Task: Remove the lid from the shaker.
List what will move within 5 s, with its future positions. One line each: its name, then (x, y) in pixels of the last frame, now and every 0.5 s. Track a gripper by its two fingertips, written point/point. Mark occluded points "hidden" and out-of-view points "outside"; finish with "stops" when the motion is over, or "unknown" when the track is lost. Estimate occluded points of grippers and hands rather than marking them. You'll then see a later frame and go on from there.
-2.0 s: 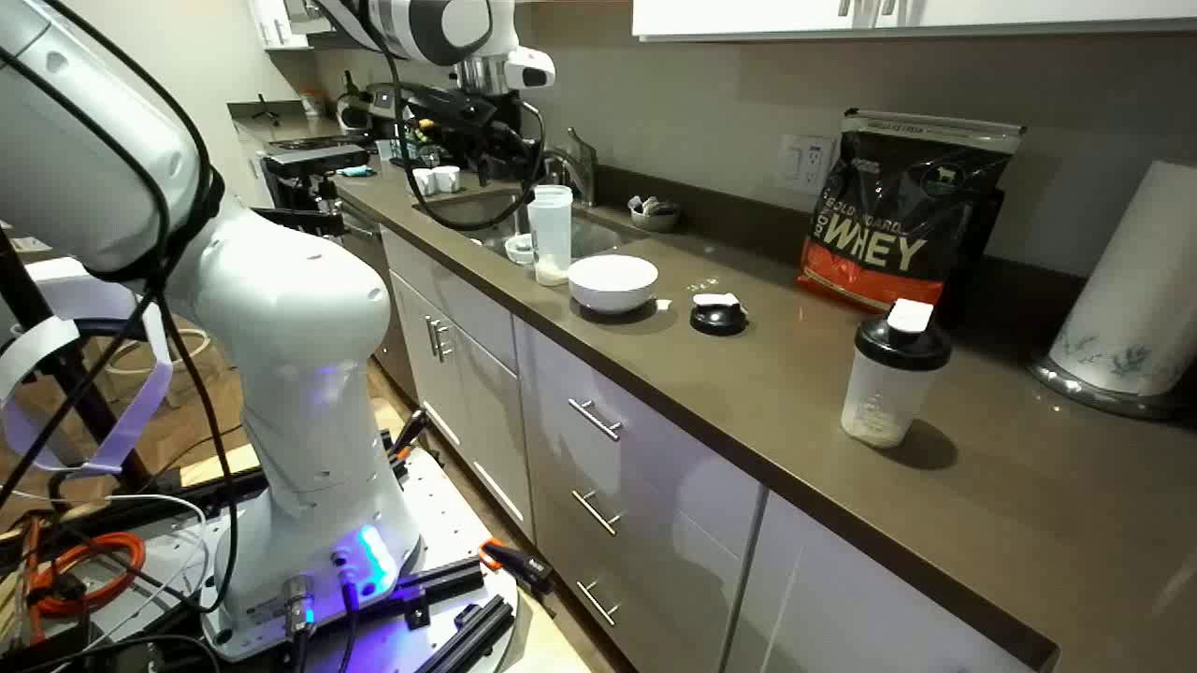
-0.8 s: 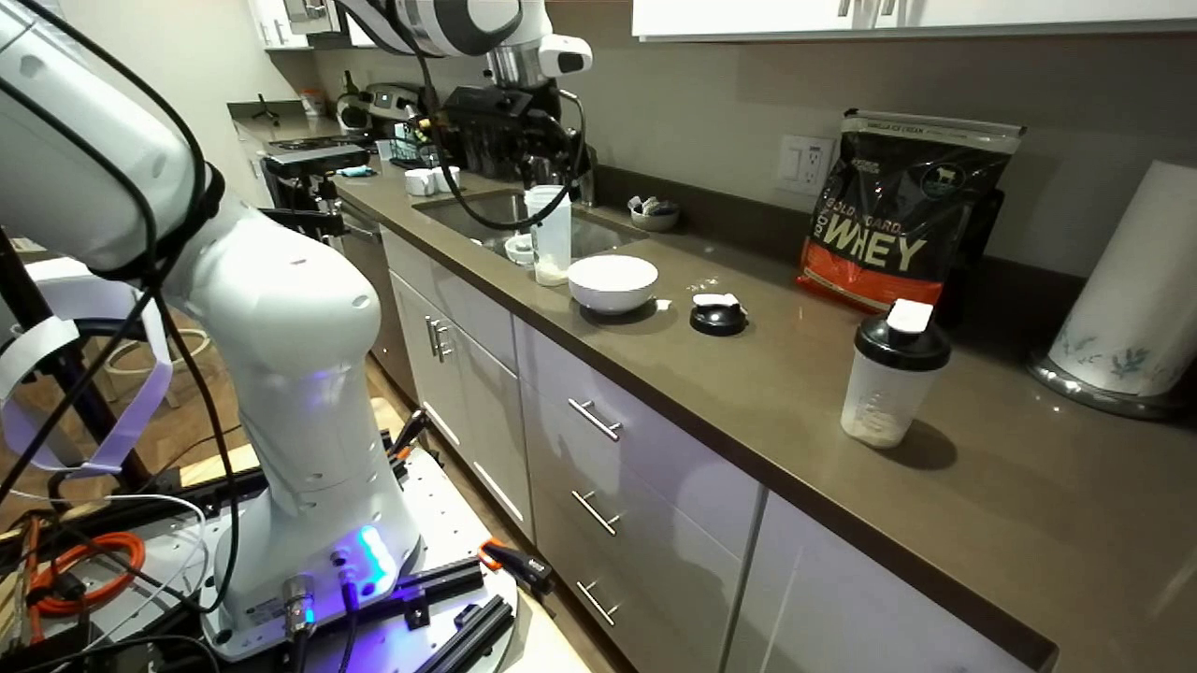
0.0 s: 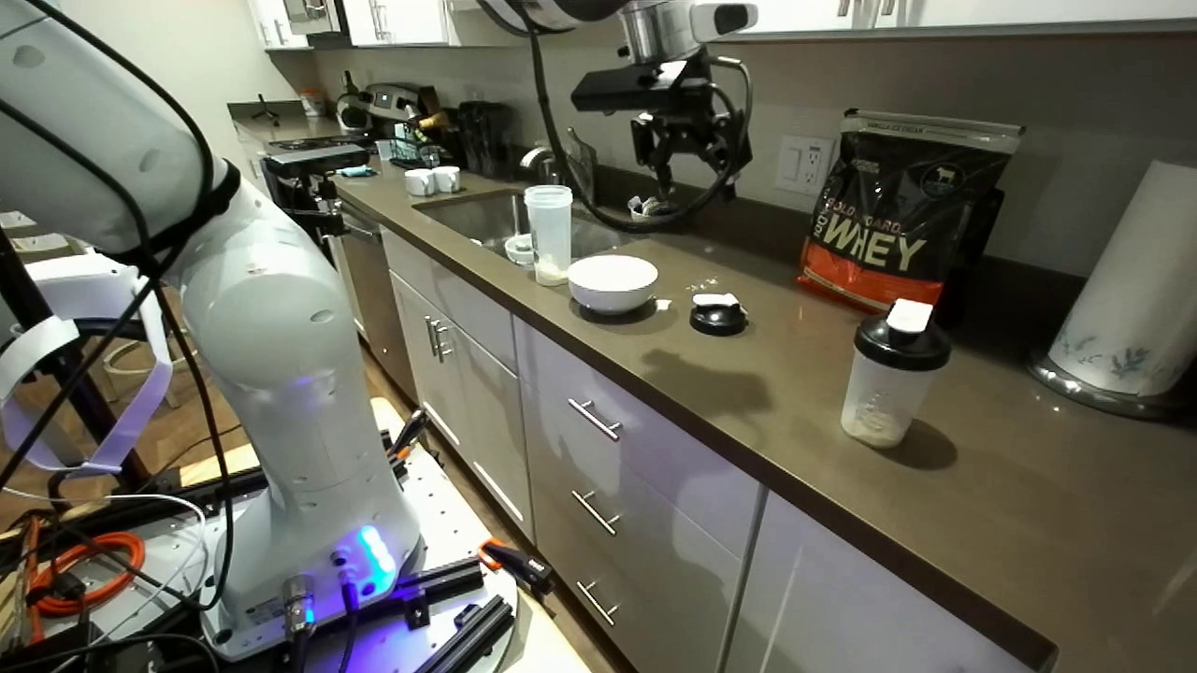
gripper: (726, 202)/(671, 196) (794, 215)/(729, 211) (790, 228)/(724, 224) (807, 247)/(736, 245) (877, 262)/(795, 259) (913, 286)/(826, 281) (944, 313)/(853, 305) (951, 333)/(861, 321) (944, 332)/(857, 316) (951, 337)/(869, 321) (946, 343)/(880, 328)

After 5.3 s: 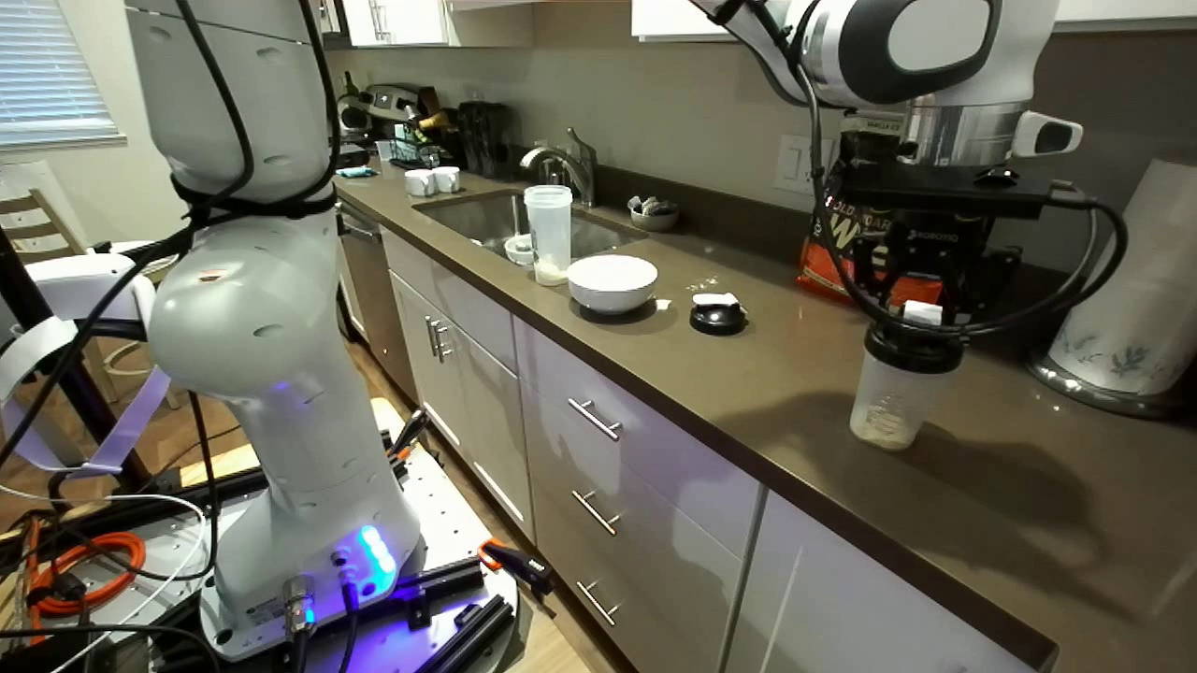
black shaker lid with white flip cap: (915, 342) (915, 342) (915, 342) (915, 342) (916, 342) (915, 336) (922, 316) (906, 280) (853, 253) (794, 251) (775, 333)
gripper: (944, 343)/(883, 329) (953, 343)/(878, 326) (955, 337)/(887, 323) (953, 342)/(897, 329) (941, 344)/(902, 335) (938, 340)/(899, 330) (951, 315)/(910, 306) (935, 274)/(896, 268) (878, 251)/(843, 247) (813, 233)/(783, 230) (773, 230)/(747, 229)

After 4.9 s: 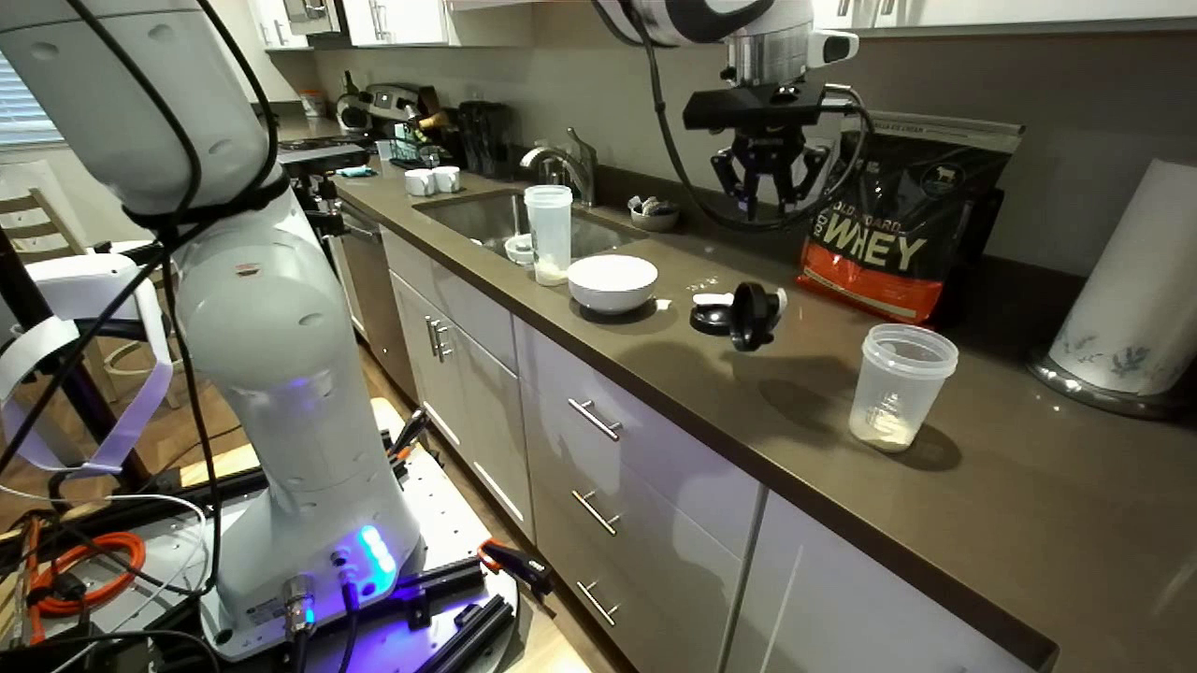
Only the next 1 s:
black shaker lid with white flip cap: (756, 316) (823, 376) (817, 383)
gripper: (782, 229)/(755, 227) (756, 235)/(731, 232) (740, 235)/(716, 232)

